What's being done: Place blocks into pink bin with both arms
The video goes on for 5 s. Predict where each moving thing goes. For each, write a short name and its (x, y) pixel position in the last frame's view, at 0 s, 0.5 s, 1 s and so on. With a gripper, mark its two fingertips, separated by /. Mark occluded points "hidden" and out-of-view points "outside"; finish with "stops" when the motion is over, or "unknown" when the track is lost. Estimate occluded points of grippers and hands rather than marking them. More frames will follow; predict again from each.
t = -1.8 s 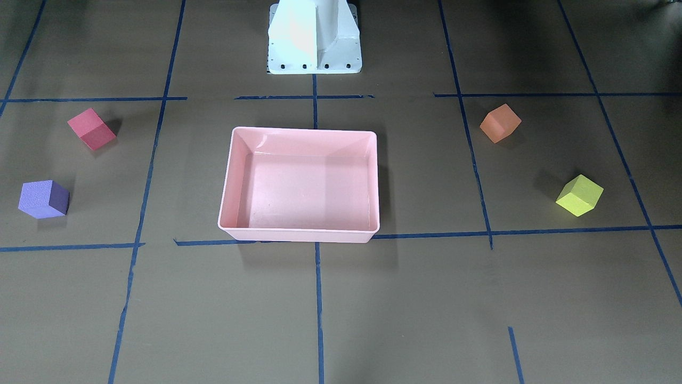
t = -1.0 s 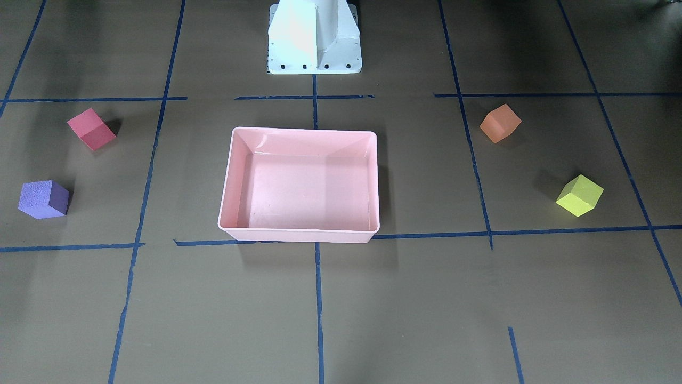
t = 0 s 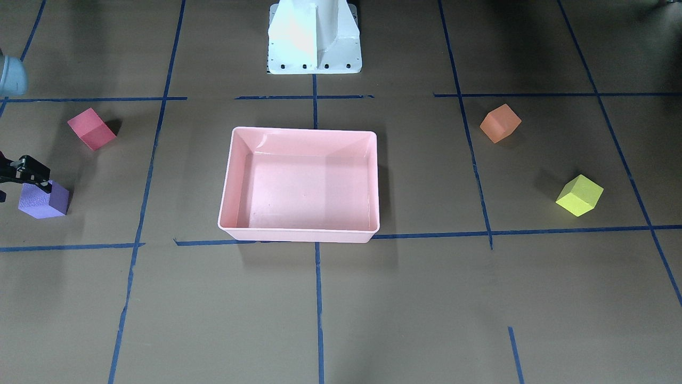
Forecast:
purple block: (44, 199) (44, 199) (45, 202) (47, 204) (92, 202) (154, 195) (255, 171) (260, 180) (260, 190) (260, 201) (260, 202)
robot's left gripper: outside outside outside outside outside outside outside outside outside/(642, 164) (649, 206)/(611, 186) (605, 204)/(570, 187)
robot's right gripper: (49, 191)/(7, 199) (55, 191)/(14, 200) (63, 192)/(23, 201) (66, 198)/(38, 204) (87, 201)/(58, 208) (184, 189)/(155, 191) (276, 169)/(248, 167) (287, 166)/(245, 163) (215, 183)/(168, 185) (66, 192)/(12, 205) outside

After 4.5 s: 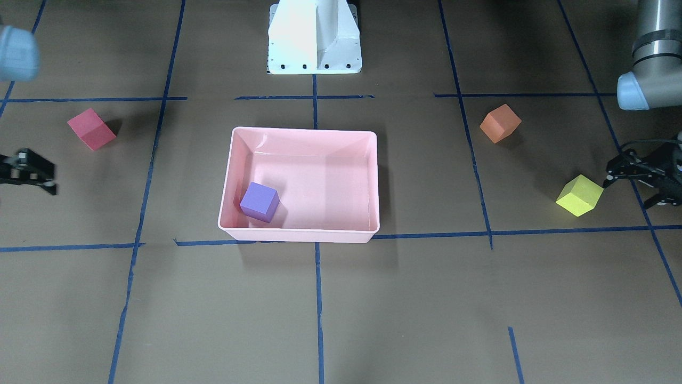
yellow block: (580, 195) (580, 195) (577, 195) (569, 195) (561, 195) (477, 177) (390, 159) (353, 156) (347, 161) stops
robot's left gripper: (646, 206)/(607, 187) (604, 204)/(569, 187) (592, 203)/(560, 186) (580, 201)/(555, 188) (570, 204)/(548, 192) (526, 200)/(498, 191) (399, 163)/(370, 159) (358, 152)/(321, 149) (362, 153)/(321, 150) stops
robot's right gripper: (57, 191)/(4, 204) outside outside outside outside outside (14, 178)/outside (52, 170)/(7, 182) (87, 135)/(48, 152) (103, 123)/(66, 140) (108, 123)/(73, 139)

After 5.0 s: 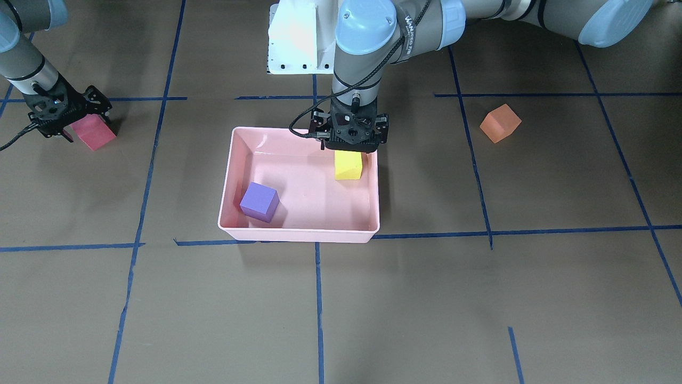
red block: (92, 129) (92, 129) (106, 128) (127, 127) (173, 129) (234, 133) (270, 170) stops
orange block: (500, 123) (500, 123) (500, 123) (500, 123) (500, 123) (500, 123) (500, 123) (500, 123) (497, 122) (492, 121) (483, 122)
robot's left gripper: (365, 154)/(324, 151) (403, 171)/(362, 162) (485, 181)/(444, 164) (539, 167)/(502, 146) (563, 153)/(529, 132) (560, 146)/(526, 125) (532, 139)/(503, 116) (517, 133)/(491, 110) (510, 132)/(487, 109) (502, 131)/(485, 114) (495, 131)/(479, 115)
robot's right gripper: (108, 123)/(73, 139) (105, 124)/(78, 137) (109, 123)/(84, 133) (132, 124)/(106, 129) (189, 116)/(159, 115) (246, 117)/(210, 110) (254, 112)/(211, 106) (247, 110)/(204, 105) (244, 112)/(201, 106) (242, 113)/(199, 107) (223, 117)/(178, 115)

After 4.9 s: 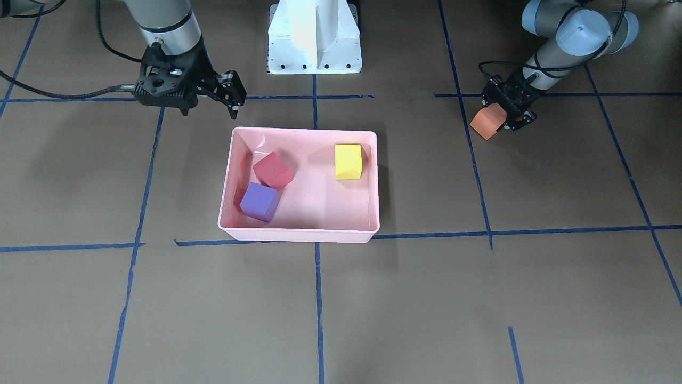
orange block: (489, 121) (466, 127) (435, 136) (387, 152) (339, 168) (305, 179) stops
robot's left gripper: (497, 131)/(481, 115) (486, 137)/(469, 120) (446, 142)/(425, 126) (390, 146)/(364, 133) (350, 165)/(312, 150) (374, 171)/(333, 155) (485, 201)/(444, 179) (641, 190)/(595, 173) outside outside outside
robot's right gripper: (232, 115)/(188, 112) (183, 125)/(135, 127) (97, 137)/(44, 145) outside outside outside outside outside outside stops

